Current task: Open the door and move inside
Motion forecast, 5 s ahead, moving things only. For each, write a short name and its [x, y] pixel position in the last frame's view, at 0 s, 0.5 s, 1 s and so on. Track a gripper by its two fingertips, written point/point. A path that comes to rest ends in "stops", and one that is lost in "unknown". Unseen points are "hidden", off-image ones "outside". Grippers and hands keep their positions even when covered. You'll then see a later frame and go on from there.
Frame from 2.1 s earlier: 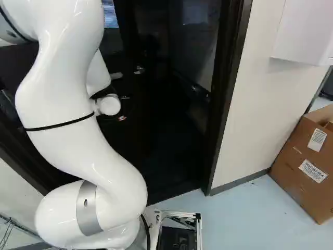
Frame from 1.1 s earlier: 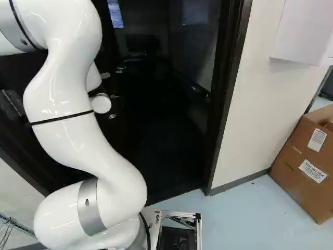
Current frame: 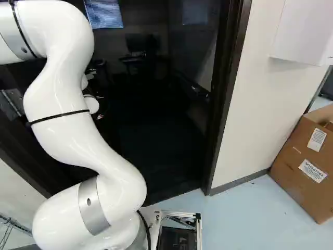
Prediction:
dark wooden door: [57, 82] [52, 82] [46, 82] [43, 82] [41, 82] [39, 82] [37, 82] [37, 83] [36, 83] stops
black robot gripper: [88, 85]/[96, 84] [82, 85]/[89, 84] [77, 86]/[84, 85] [81, 86]/[88, 85] [85, 86]/[92, 84] [90, 86]/[98, 84] [96, 86]/[104, 85] [101, 87]/[110, 85] [107, 88]/[115, 86] [116, 90]/[125, 88] [131, 95]/[140, 94]

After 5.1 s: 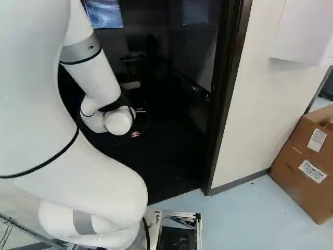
dark wooden door: [34, 84] [33, 85] [33, 85] [33, 85] [32, 86] [30, 89] [27, 95] [27, 102] [28, 109] [32, 117] [35, 124]
black robot gripper: [134, 96]/[143, 95] [139, 101]/[149, 101] [145, 107]/[155, 107] [148, 110]/[159, 110] stops

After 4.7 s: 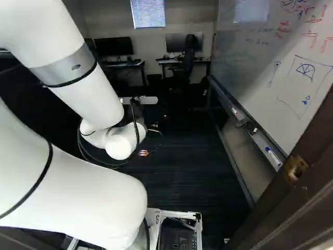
dark wooden door: [34, 120] [35, 126] [33, 138] [30, 152] [27, 169] [23, 190] [19, 211] [16, 224] [13, 231] [10, 237] [8, 241]

